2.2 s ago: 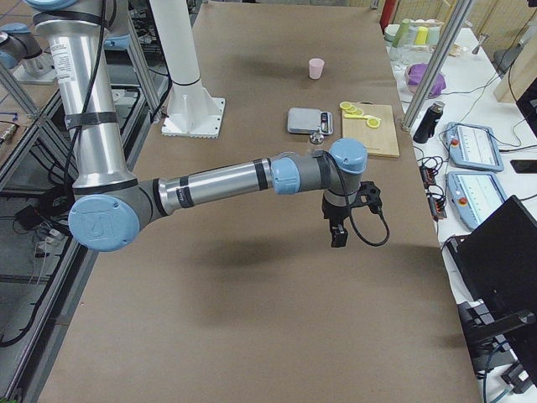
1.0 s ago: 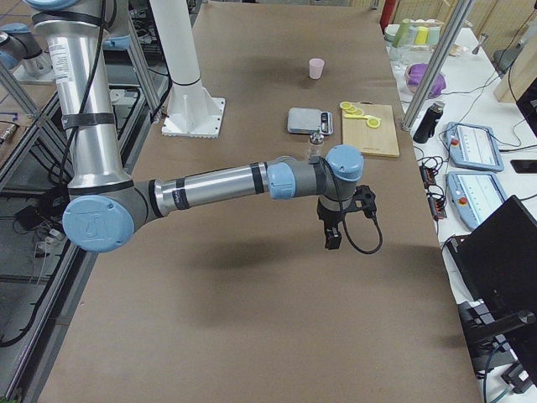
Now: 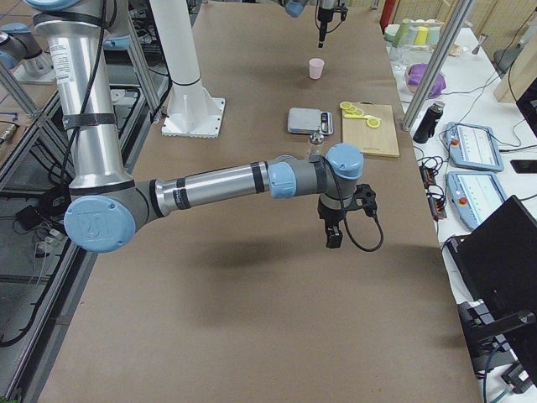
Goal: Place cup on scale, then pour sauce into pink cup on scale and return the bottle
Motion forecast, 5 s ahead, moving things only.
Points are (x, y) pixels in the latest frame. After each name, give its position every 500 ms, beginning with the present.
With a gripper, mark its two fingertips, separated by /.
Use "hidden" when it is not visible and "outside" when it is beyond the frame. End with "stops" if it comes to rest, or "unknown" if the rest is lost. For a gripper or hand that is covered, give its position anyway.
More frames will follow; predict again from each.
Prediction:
pink cup: (316, 69) (316, 69) (316, 69) (316, 69) (317, 68) (319, 67) (320, 66) (314, 76) (307, 87) (306, 97) (307, 107)
robot's left gripper: (321, 39)/(320, 47) (321, 48)/(319, 55) (318, 55)/(317, 60) (317, 59)/(316, 64) (316, 63)/(315, 65) (315, 63)/(315, 64) (320, 61)/(320, 61) (319, 62)/(319, 62) (305, 81)/(305, 81) (305, 95)/(305, 95) (305, 101)/(305, 101)
robot's right gripper: (323, 220)/(330, 246) (323, 218)/(330, 244) (323, 218)/(330, 244) (323, 218)/(330, 244) (322, 218)/(330, 243) (322, 218)/(330, 243) (322, 218)/(330, 243) (321, 210)/(329, 234) (314, 187)/(324, 209) (313, 166)/(323, 188) (308, 166)/(320, 187)

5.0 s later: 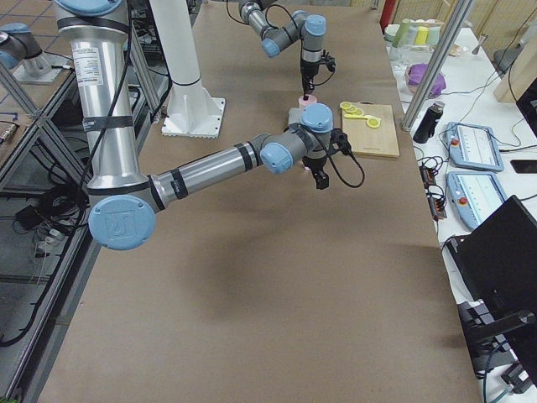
robot's left gripper: (305, 100)/(305, 101) (305, 103)/(305, 104) (304, 101)/(306, 105) (305, 84)/(308, 93) (312, 65)/(313, 73) (315, 59)/(317, 68) stops
robot's right gripper: (308, 166)/(320, 186) (306, 167)/(318, 187) (305, 166)/(318, 186) (303, 161)/(316, 179) (302, 155)/(318, 170) (303, 151)/(318, 165) (305, 147)/(319, 159) (303, 143)/(317, 157) (303, 146)/(316, 160) stops

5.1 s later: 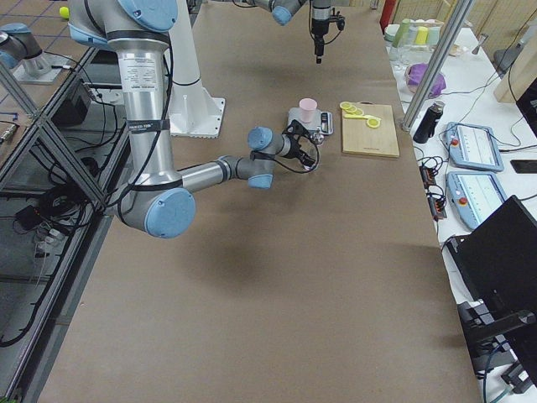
clear glass sauce bottle: (314, 152) (314, 152) (314, 152) (314, 152) (314, 152) (314, 152) (314, 152) (318, 151) (321, 149) (325, 147) (329, 144)
robot's left gripper: (316, 56)/(318, 65) (316, 56)/(318, 65) (316, 56)/(318, 65) (316, 57)/(318, 65) (317, 56)/(318, 65) (317, 56)/(318, 65) (317, 56)/(319, 65) (319, 53)/(321, 61) (322, 41)/(323, 50) (323, 39)/(323, 48) (324, 37)/(324, 45)
robot's right gripper: (300, 149)/(312, 162) (295, 148)/(307, 161) (299, 150)/(311, 162) (302, 152)/(314, 164) (307, 151)/(319, 163) (310, 150)/(321, 161) (312, 151)/(322, 161) (316, 150)/(325, 159) (320, 146)/(330, 155) (323, 150)/(332, 159) (329, 152)/(338, 160)

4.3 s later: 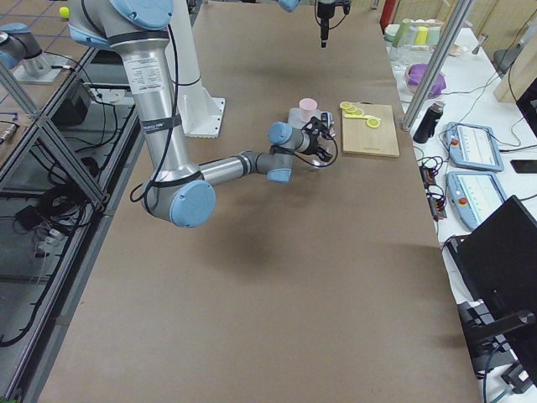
clear glass sauce bottle: (323, 149) (327, 146) (332, 143) (332, 138) (328, 132) (324, 127) (321, 123) (320, 121) (319, 119) stops
robot's left gripper: (322, 40)/(323, 49) (323, 39)/(324, 47) (325, 31)/(324, 39) (326, 19)/(324, 26) (325, 10)/(321, 16) (322, 2)/(317, 8) outside/(312, 4) outside/(309, 2) stops
robot's right gripper: (322, 149)/(331, 158) (325, 152)/(334, 161) (331, 147)/(341, 154) (331, 140)/(341, 145) (325, 134)/(336, 136) (321, 133)/(333, 132) (316, 127)/(327, 122) (313, 122)/(324, 116) (319, 127)/(330, 119) (321, 125)/(332, 117) (319, 123)/(330, 114)

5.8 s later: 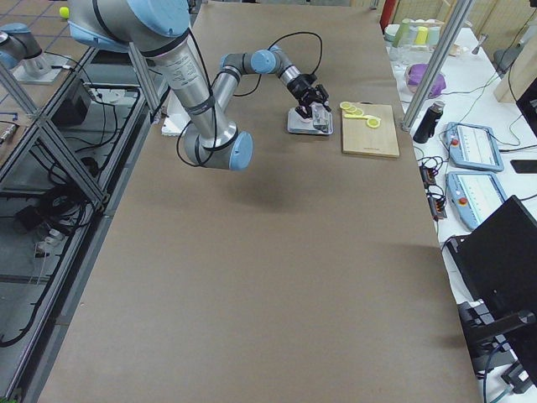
clear glass sauce bottle: (319, 114) (317, 112) (312, 111) (309, 113) (309, 116) (312, 119) (314, 123) (313, 130) (311, 140) (308, 149) (306, 153)
robot's left gripper: outside/(307, 3) outside/(307, 3) outside/(308, 2) outside/(310, 1) outside outside outside stops
robot's right gripper: (319, 124)/(330, 113) (319, 122)/(329, 111) (314, 121)/(324, 111) (309, 120)/(318, 113) (308, 124)/(318, 120) (311, 122)/(321, 125) (314, 122)/(322, 129) (313, 138)/(321, 147) (312, 148)/(320, 158) (308, 151)/(316, 161) (304, 152)/(312, 162)

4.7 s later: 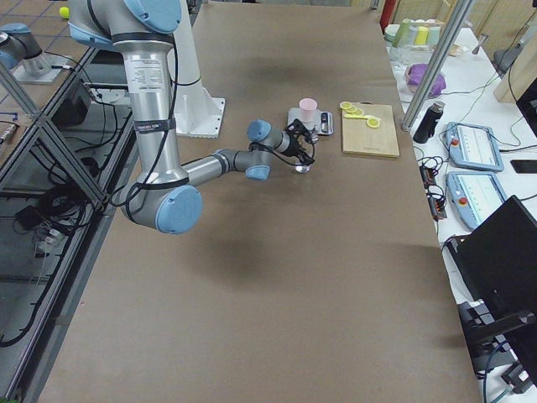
robot's right gripper: (306, 152)/(313, 162) (304, 152)/(311, 162) (301, 151)/(311, 163) (300, 150)/(311, 163) (300, 151)/(311, 164) (300, 152)/(310, 166) (296, 153)/(307, 166) (288, 155)/(299, 168) (282, 160)/(293, 173) (281, 174)/(291, 188) (296, 201)/(307, 217)

